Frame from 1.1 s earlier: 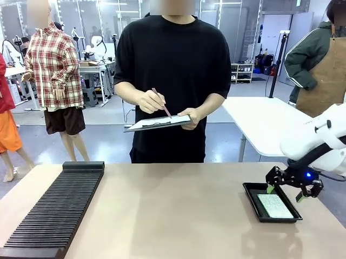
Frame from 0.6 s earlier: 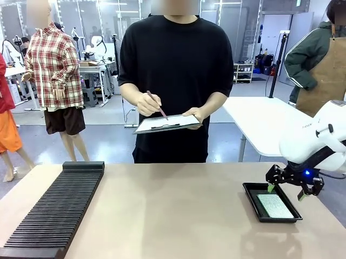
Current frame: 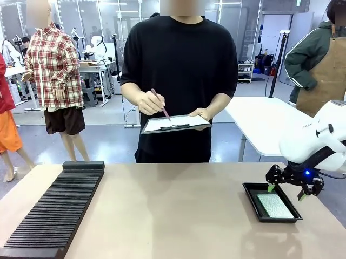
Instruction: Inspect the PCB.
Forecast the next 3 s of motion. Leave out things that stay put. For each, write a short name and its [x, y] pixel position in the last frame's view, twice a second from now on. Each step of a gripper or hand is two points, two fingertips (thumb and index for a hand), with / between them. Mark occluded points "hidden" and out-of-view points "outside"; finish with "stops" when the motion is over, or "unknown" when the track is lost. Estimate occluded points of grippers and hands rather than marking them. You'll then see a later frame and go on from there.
hand on the left: [163, 99]/[163, 107] [169, 100]/[169, 108] [163, 100]/[163, 107] [149, 99]/[149, 104] [138, 96]/[140, 100] [143, 96]/[144, 101] [157, 96]/[158, 100]
hand on the right: [190, 115]/[192, 128] [198, 115]/[199, 128] [193, 113]/[195, 125] [180, 111]/[181, 123] [171, 113]/[172, 125] [175, 112]/[176, 125] [188, 113]/[187, 124]
robot's right gripper: [297, 199]/[270, 190] [299, 195]/[271, 186] [322, 172]/[297, 151] [345, 180]/[342, 148] [339, 182]/[342, 148] [341, 183]/[344, 149] [341, 183]/[344, 149]

